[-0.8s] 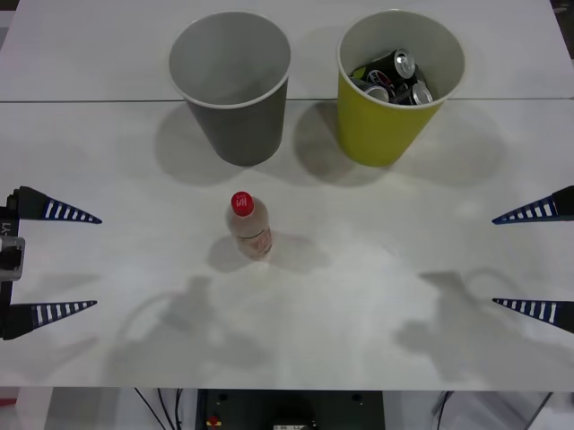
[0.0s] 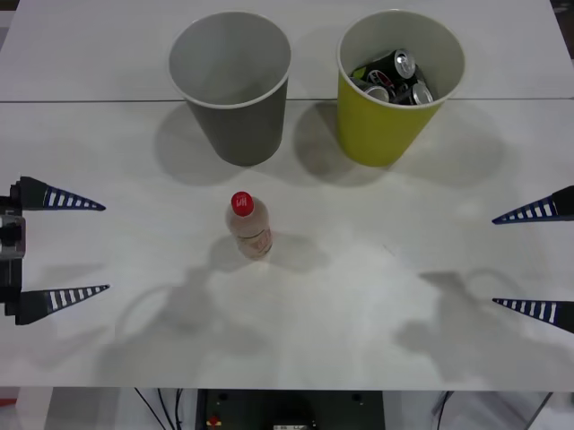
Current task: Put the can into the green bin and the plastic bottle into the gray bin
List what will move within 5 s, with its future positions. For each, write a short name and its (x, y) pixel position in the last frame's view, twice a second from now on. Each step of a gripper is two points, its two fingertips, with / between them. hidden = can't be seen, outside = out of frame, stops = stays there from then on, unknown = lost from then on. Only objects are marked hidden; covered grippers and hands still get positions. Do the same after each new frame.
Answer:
plastic bottle with red cap: (249, 228) (249, 228) (249, 228) (249, 228) (249, 228) (249, 228) (250, 228) (250, 229) (259, 228) (260, 225) (224, 219)
robot's left gripper: (103, 287)/(100, 214) (136, 272)/(123, 207) (167, 275)/(151, 215) (197, 267)/(181, 211) (224, 264)/(207, 208) (247, 258)/(228, 205) (270, 253)/(251, 201) (285, 252)/(266, 199) (282, 232)/(276, 217) (278, 229)/(274, 217) (240, 224)/(236, 212)

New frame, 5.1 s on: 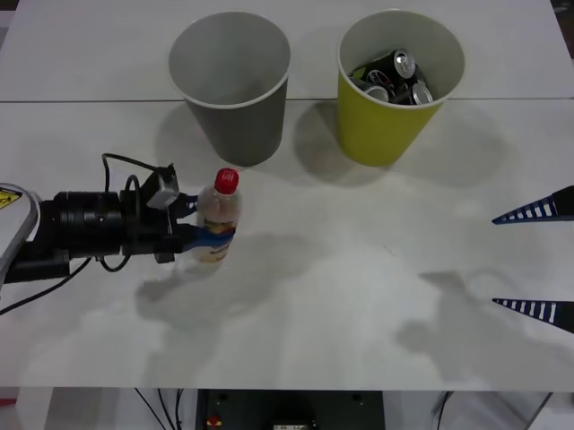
plastic bottle with red cap: (218, 218) (127, 221) (60, 208) (42, 160) (90, 87) (149, 29) (205, 12) (232, 18) (243, 48) (254, 78) (259, 91)
robot's left gripper: (231, 225)/(228, 213) (144, 231)/(141, 219) (80, 222)/(76, 211) (53, 168)/(49, 157) (110, 98)/(104, 87) (166, 34)/(159, 24) (231, 13)/(223, 3) (254, 23)/(239, 4) (261, 30)/outside (202, 49)/(171, 11) (120, 113)/(109, 60)

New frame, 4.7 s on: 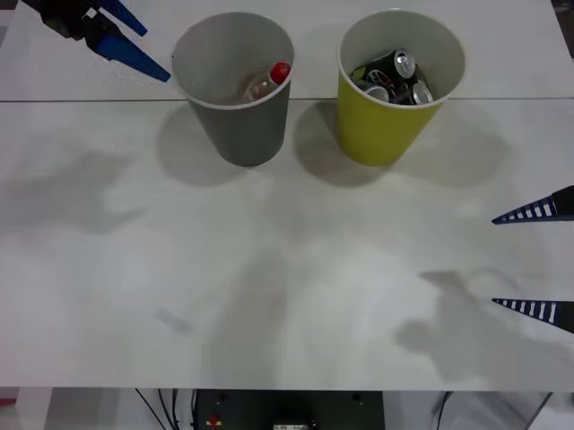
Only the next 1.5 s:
robot's left gripper: (156, 76)/(136, 34) (99, 150)/(94, 91) (85, 225)/(89, 155) (85, 266)/(91, 193)

